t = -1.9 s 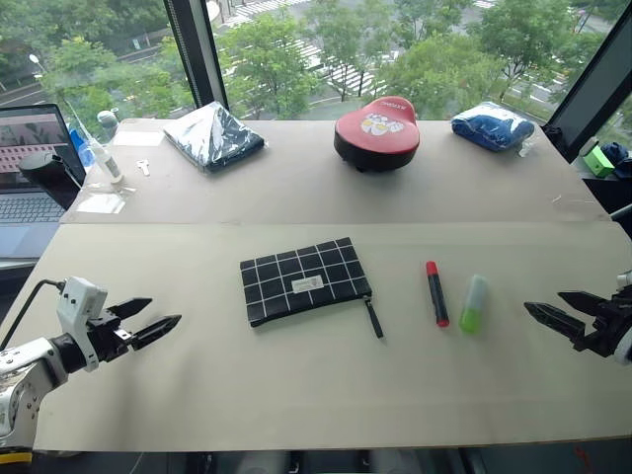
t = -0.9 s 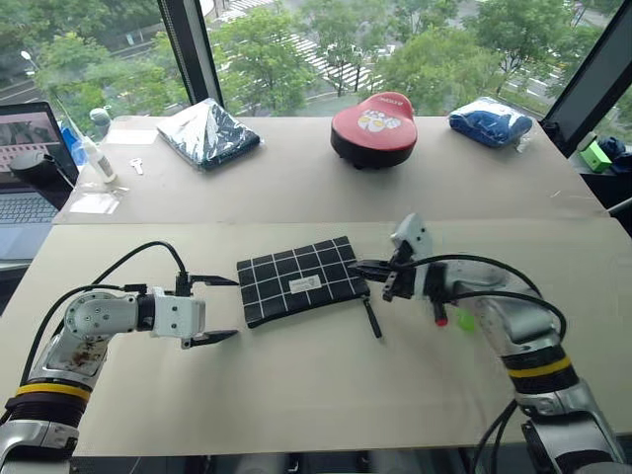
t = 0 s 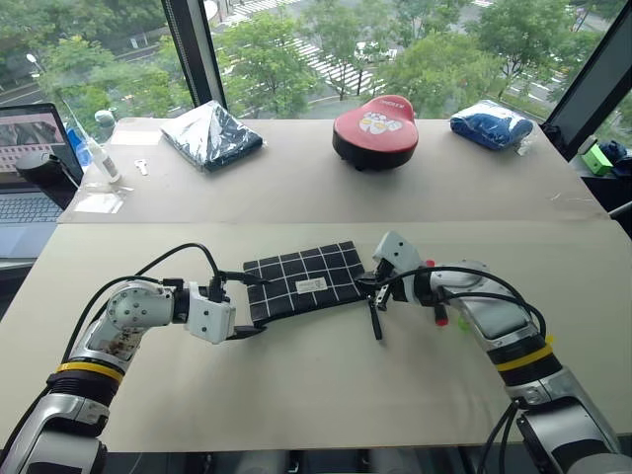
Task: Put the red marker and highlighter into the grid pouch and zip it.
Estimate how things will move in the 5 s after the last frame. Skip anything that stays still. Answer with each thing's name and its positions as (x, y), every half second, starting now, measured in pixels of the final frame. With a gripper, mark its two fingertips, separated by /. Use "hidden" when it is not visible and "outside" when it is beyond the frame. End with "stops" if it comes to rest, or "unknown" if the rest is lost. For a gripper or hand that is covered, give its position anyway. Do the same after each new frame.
black grid pouch: (308, 282) (308, 277) (308, 273) (316, 232) (322, 232) (325, 233) (322, 232) (322, 230) (322, 227) (329, 231) (337, 237)
left gripper: (271, 282)/(267, 328) (276, 287)/(274, 312) (275, 288)/(274, 293) (283, 247)/(282, 253) (291, 246)/(290, 252) (294, 248)/(293, 253) (294, 252)/(293, 258) (297, 250)/(296, 256) (299, 249)/(298, 255) (303, 246)/(302, 252) (307, 249)/(306, 255)
right gripper: (357, 276)/(353, 280) (357, 281)/(353, 285) (359, 280)/(355, 284) (412, 208)/(396, 219) (397, 236)/(379, 246) (382, 231)/(368, 238) (367, 233)/(362, 237) (343, 238)/(338, 242) (318, 243)/(314, 247) (317, 247)/(306, 265) (407, 253)/(390, 278)

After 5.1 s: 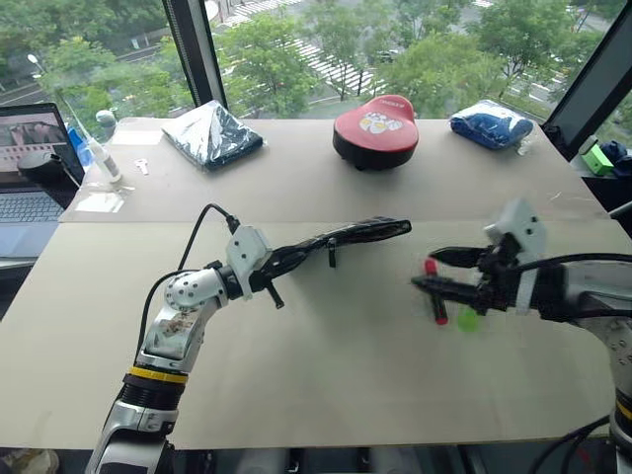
black grid pouch: (339, 238) (344, 238) (349, 238) (347, 239) (349, 238) (349, 241) stops
green highlighter: (472, 303) (474, 304) (476, 304) (484, 301) (457, 212) (411, 249) (411, 259) (409, 260) (381, 264) hidden hidden
left gripper: (308, 250)/(307, 256) (313, 251)/(312, 257) (318, 252)/(317, 258) (316, 250)/(315, 256) (317, 249)/(316, 255) (320, 253)/(319, 259) (320, 257)/(319, 263) (322, 259)/(321, 265) (325, 270)/(324, 276) stops
right gripper: (429, 254)/(411, 280) (454, 275)/(434, 290) (479, 296)/(458, 299) (488, 299)/(472, 302) (465, 209)/(447, 225) (420, 242)/(410, 260) (420, 252)/(410, 270) (419, 253)/(407, 271) (389, 256)/(379, 271) (350, 260)/(343, 276) (363, 239)/(355, 265)

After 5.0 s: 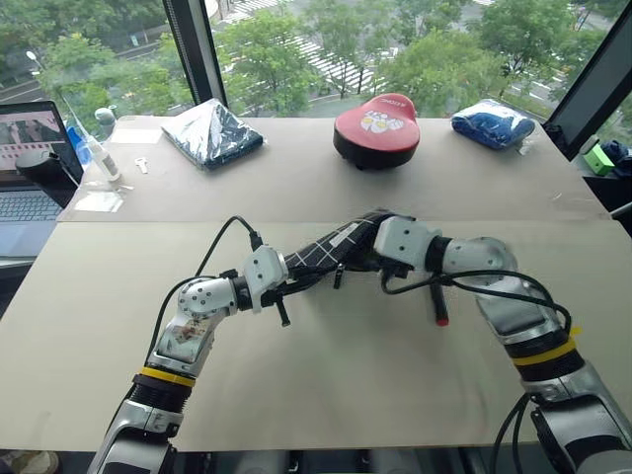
black grid pouch: (349, 245) (351, 256) (353, 259) (355, 260) stops
red and black marker: (436, 293) (436, 293) (438, 293) (441, 293) (443, 293) (452, 265) (432, 271) hidden hidden hidden hidden
right gripper: (363, 239)/(355, 265) (434, 259)/(416, 282) (454, 275)/(433, 290) (451, 281)/(433, 291) (447, 287)/(433, 291) (456, 261)/(448, 270) (436, 266)/(431, 278) (377, 265)/(373, 276) (361, 250)/(353, 274) (365, 250)/(353, 277) (362, 272)/(348, 291)

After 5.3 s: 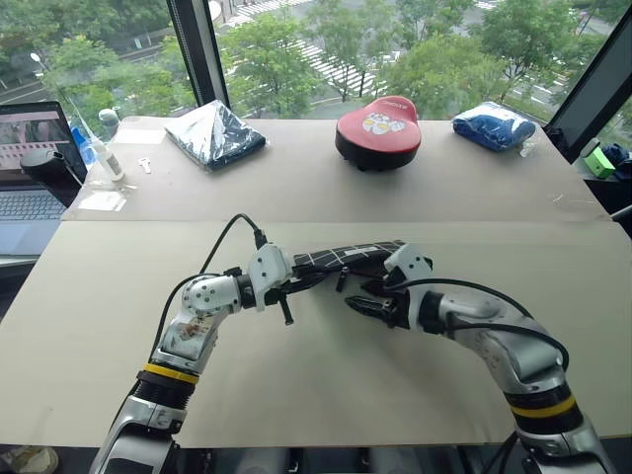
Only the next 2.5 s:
right gripper: (360, 285)/(345, 300) (341, 277)/(333, 286) (350, 278)/(346, 283) (404, 280)/(399, 284) (437, 273)/(426, 281) (476, 273)/(459, 287)

